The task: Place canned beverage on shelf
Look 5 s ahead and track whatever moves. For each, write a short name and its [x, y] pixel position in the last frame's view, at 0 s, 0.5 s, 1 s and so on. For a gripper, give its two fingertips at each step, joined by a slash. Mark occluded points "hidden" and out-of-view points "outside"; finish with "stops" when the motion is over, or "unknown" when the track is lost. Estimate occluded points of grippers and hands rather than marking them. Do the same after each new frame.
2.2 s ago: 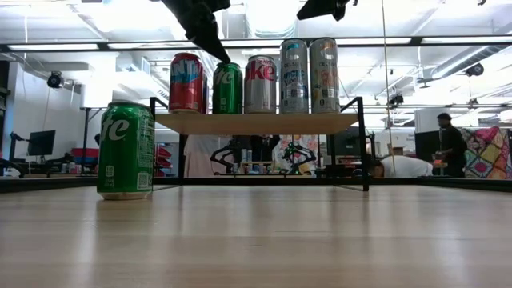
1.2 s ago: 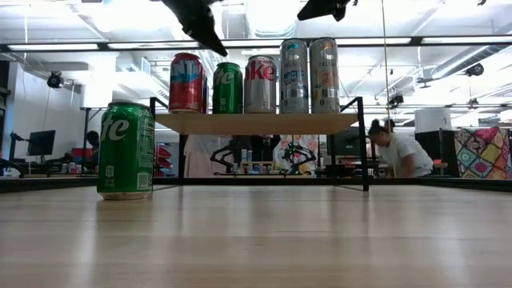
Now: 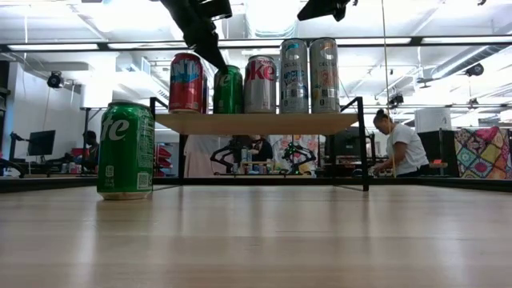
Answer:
robot's left gripper: [226, 70]/[226, 70] [226, 70]/[226, 70] [227, 70]/[227, 70] [228, 73]/[228, 73] [228, 79]/[228, 79] [231, 75]/[231, 75] [231, 70]/[231, 70] [211, 11]/[211, 11] outside [94, 32]/[94, 32] [91, 98]/[91, 98]
robot's right gripper: [298, 18]/[298, 18] [298, 18]/[298, 18] [298, 19]/[298, 19] [298, 19]/[298, 19] [298, 19]/[298, 19] [298, 19]/[298, 19] [298, 19]/[298, 19] outside outside outside [220, 35]/[220, 35]

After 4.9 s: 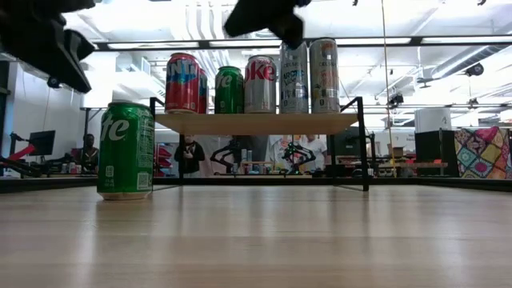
green Sprite can: [126, 150] [126, 150] [126, 150] [141, 150] [150, 150] stops
robot's left gripper: [90, 89]/[90, 89] [100, 116]/[100, 116] [104, 130]/[104, 130] [118, 122]/[118, 122] [124, 111]/[124, 111] [139, 60]/[139, 60] outside outside outside stops
robot's right gripper: [233, 27]/[233, 27] [171, 73]/[171, 73] [187, 112]/[187, 112] [194, 125]/[194, 125] [200, 87]/[200, 87] [183, 58]/[194, 68] [160, 26]/[190, 54] [144, 56]/[172, 70] [139, 84]/[167, 96] [140, 85]/[169, 98] [141, 111]/[169, 119]

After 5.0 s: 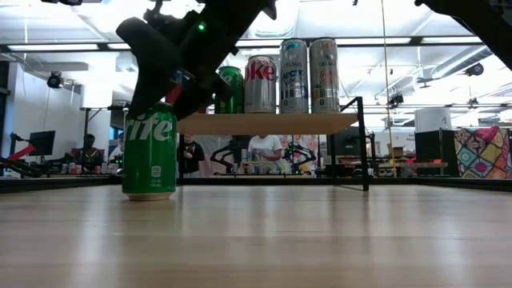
green Sprite can: [150, 150] [149, 150] [154, 138] [161, 147] [162, 150] [162, 150] [163, 140] [170, 92] [197, 51] [213, 59] [217, 67]
robot's right gripper: [141, 111]/[169, 119] [144, 112]/[168, 119] [147, 89]/[170, 99] [155, 107]/[178, 113] [149, 112]/[181, 125] [148, 108]/[179, 121] [153, 112]/[179, 121] [160, 47]/[182, 63] [191, 0]/[203, 16] [212, 33]/[219, 44] [212, 38]/[221, 48]

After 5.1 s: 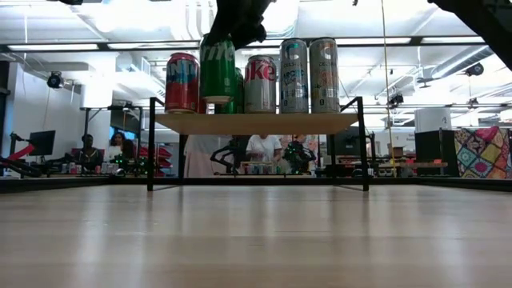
green Sprite can: [218, 68] [218, 73] [219, 76] stops
robot's left gripper: outside outside outside outside outside [152, 28]/[152, 28] [199, 69]/[199, 69] [221, 84]/[221, 84] stops
robot's right gripper: [212, 40]/[222, 50] [213, 47]/[224, 56] [213, 48]/[225, 57] [213, 50]/[226, 58] stops

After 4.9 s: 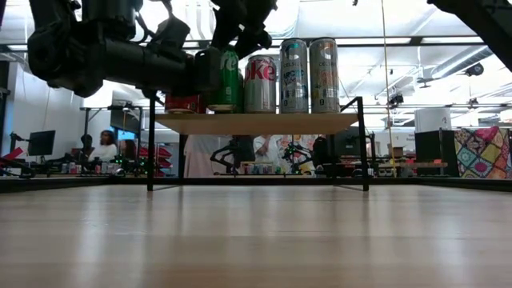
robot's left gripper: [222, 85]/[222, 85] [221, 85]/[221, 85] [221, 85]/[221, 85] [221, 86]/[221, 86] [222, 80]/[222, 80] outside outside [228, 51]/[228, 51] [236, 80]/[236, 80] stops
robot's right gripper: [214, 51]/[228, 60] [213, 49]/[228, 60] [213, 48]/[228, 58] [216, 46]/[231, 55] [221, 32]/[236, 43] outside outside outside outside outside outside

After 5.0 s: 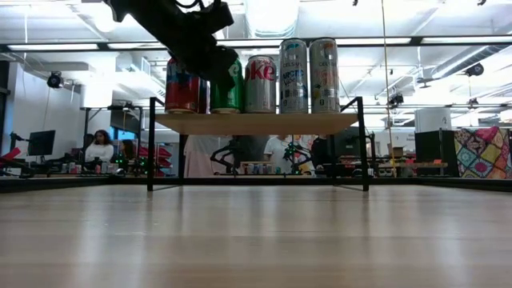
robot's left gripper: [234, 82]/[234, 82] [234, 82]/[234, 82] [234, 29]/[234, 29] outside outside outside [105, 1]/[105, 1] [108, 20]/[108, 20] [114, 54]/[114, 54] [115, 79]/[115, 79] [115, 79]/[115, 79]
robot's right gripper: outside outside outside outside outside outside outside/[374, 8] [404, 7]/[392, 27] [401, 62]/[393, 73] [400, 77]/[394, 84] [400, 78]/[394, 84]

